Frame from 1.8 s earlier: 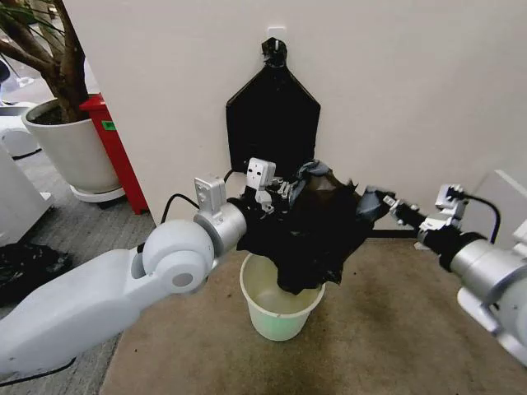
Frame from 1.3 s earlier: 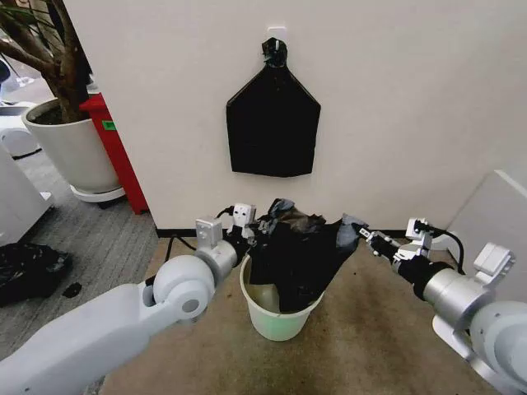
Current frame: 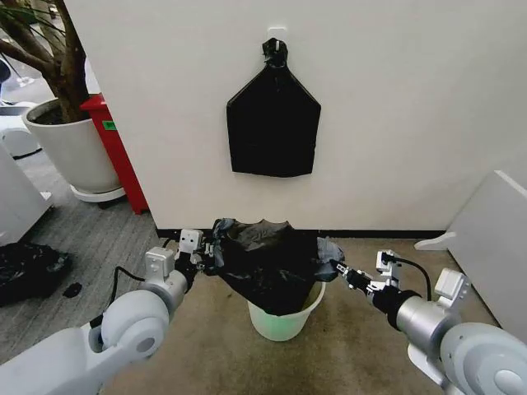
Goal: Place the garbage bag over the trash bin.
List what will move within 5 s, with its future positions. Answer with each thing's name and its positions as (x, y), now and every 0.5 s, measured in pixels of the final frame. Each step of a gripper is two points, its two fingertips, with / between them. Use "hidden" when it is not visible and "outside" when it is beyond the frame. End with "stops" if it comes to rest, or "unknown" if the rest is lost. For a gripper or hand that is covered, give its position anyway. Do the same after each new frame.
black garbage bag: (273, 262) (278, 275) (285, 292) (286, 298) (283, 287) (283, 289) (283, 296) (283, 303) (280, 300) (281, 297) (285, 292)
robot's left gripper: (215, 236)/(215, 236) (225, 261)/(225, 261) (226, 290)/(226, 290) (230, 307)/(230, 307) (223, 255)/(224, 255) (219, 271)/(219, 271) (220, 292)/(220, 292) (226, 301)/(226, 301) (226, 286)/(226, 286) (220, 268)/(220, 268) (225, 271)/(225, 271)
robot's right gripper: (333, 260)/(333, 260) (333, 287)/(332, 287) (344, 305)/(344, 305) (345, 321)/(345, 321) (357, 302)/(356, 302) (347, 315)/(346, 315) (335, 315)/(335, 314) (345, 322)/(345, 322) (340, 305)/(340, 305) (342, 295)/(342, 295) (348, 290)/(348, 290)

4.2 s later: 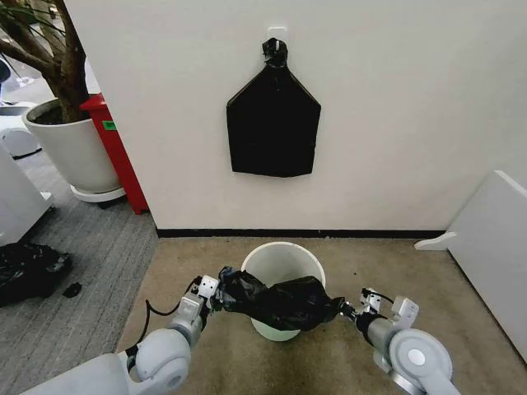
black garbage bag: (279, 300) (283, 295) (287, 290) (281, 294) (279, 297) (282, 298) (284, 299) (283, 293) (282, 289) (282, 287) (281, 281)
pale green trash bin: (282, 291) (283, 291) (283, 290) (283, 290) (283, 289) (283, 289) (283, 289) (283, 286) (283, 284) (282, 282) (282, 278)
robot's left gripper: (221, 279)/(221, 279) (223, 268)/(223, 268) (226, 265)/(226, 265) (218, 238)/(218, 238) (211, 294)/(211, 294) (230, 301)/(230, 301) (229, 285)/(229, 285) (225, 277)/(226, 277) (222, 268)/(222, 268) (230, 281)/(230, 281) (221, 258)/(221, 258)
robot's right gripper: (337, 301)/(336, 301) (344, 296)/(344, 296) (351, 289)/(351, 288) (348, 284)/(348, 284) (339, 313)/(338, 313) (338, 315)/(338, 315) (344, 306)/(344, 306) (343, 299)/(343, 299) (343, 294)/(343, 294) (337, 298)/(337, 298) (342, 289)/(342, 289)

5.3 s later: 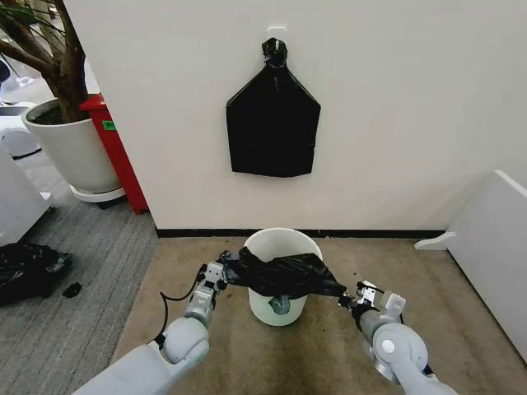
black garbage bag: (281, 276) (283, 282) (284, 287) (282, 287) stops
robot's left gripper: (220, 257)/(220, 257) (234, 277)/(234, 277) (226, 273)/(233, 275) (212, 268)/(233, 277) (203, 261)/(228, 276) (207, 268)/(231, 286) (217, 268)/(237, 291) (220, 268)/(238, 293) (211, 257)/(233, 277) stops
robot's right gripper: (340, 289)/(340, 289) (337, 296)/(337, 296) (338, 298)/(335, 297) (347, 302)/(330, 298) (355, 308)/(328, 303) (354, 310)/(327, 305) (354, 310)/(327, 304) (355, 305)/(327, 299) (359, 298)/(328, 293) (317, 249)/(289, 251) (278, 256)/(250, 267)

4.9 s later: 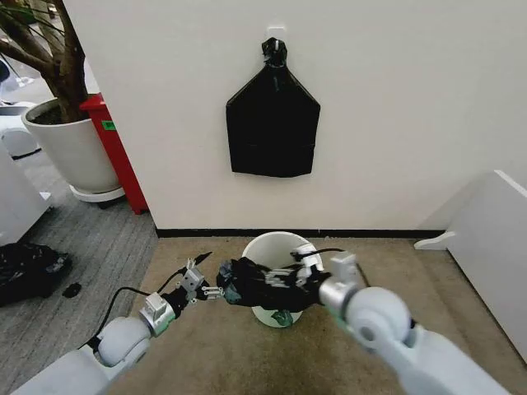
robot's left gripper: (211, 254)/(233, 275) (207, 249)/(230, 270) (208, 251)/(230, 272) (209, 249)/(231, 271) (215, 259)/(236, 282) (210, 254)/(235, 274) (209, 253)/(236, 269) (153, 262)/(188, 264) (129, 274)/(169, 270) (119, 270)/(161, 264) (127, 263)/(167, 257)
robot's right gripper: (289, 253)/(262, 263) (270, 257)/(243, 270) (270, 254)/(245, 265) (265, 251)/(241, 264) (267, 247)/(243, 258) (269, 253)/(244, 265) (296, 239)/(269, 246) (303, 209)/(282, 223) (296, 215)/(284, 235) (295, 226)/(284, 244) (297, 235)/(285, 251)

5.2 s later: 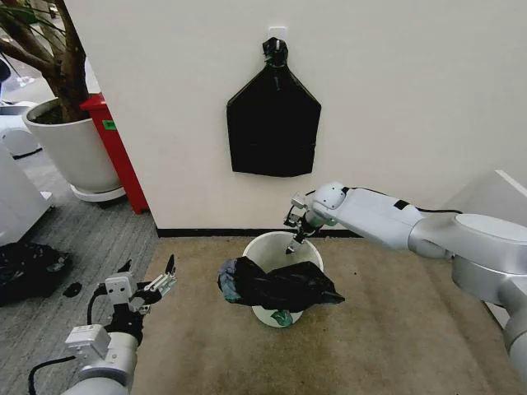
black garbage bag: (279, 286) (280, 285) (277, 278) (272, 271) (269, 265) (270, 267) (272, 269) stops
pale green trash bin: (282, 279) (282, 278) (282, 266) (285, 260) (288, 258) (290, 267) (292, 276) (293, 282) stops
robot's left gripper: (128, 262)/(169, 256) (127, 260)/(168, 254) (126, 259)/(167, 253) (127, 258)/(168, 252) (129, 258)/(170, 252) (132, 261)/(173, 256) (145, 259)/(184, 257) (154, 256)/(191, 256) (155, 257)/(192, 256) (156, 258)/(193, 257) (171, 245)/(206, 247)
robot's right gripper: (297, 237)/(288, 251) (293, 242)/(290, 247) (292, 235)/(292, 235) (304, 230)/(304, 230) (311, 237)/(311, 237) (318, 261)/(318, 261) (321, 276)/(321, 276) (324, 285)/(323, 285) (326, 289)/(326, 289) (324, 281)/(318, 277) (342, 268)/(320, 257)

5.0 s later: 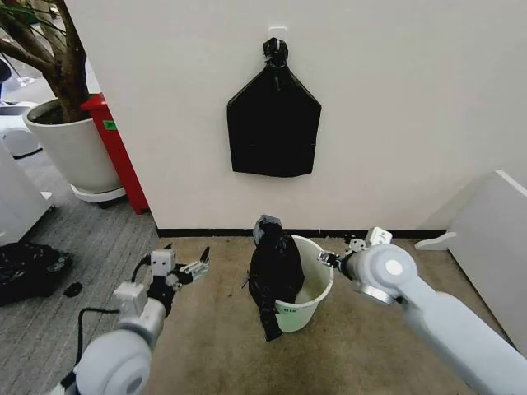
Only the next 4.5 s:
robot's left gripper: (171, 245)/(206, 247) (187, 251)/(218, 256) (198, 238)/(228, 241) (211, 244)/(241, 246) (223, 251)/(252, 255) (236, 257)/(264, 261) (240, 262)/(268, 267) (238, 256)/(266, 261) (229, 257)/(258, 260) (236, 264)/(264, 267)
robot's right gripper: (342, 268)/(320, 257) (359, 226)/(328, 222) (359, 230)/(327, 229) (360, 233)/(329, 231) (359, 237)/(328, 233) (359, 240)/(328, 236) (358, 244)/(327, 239) (355, 244)/(325, 240) (352, 249)/(322, 244) (350, 251)/(320, 246)

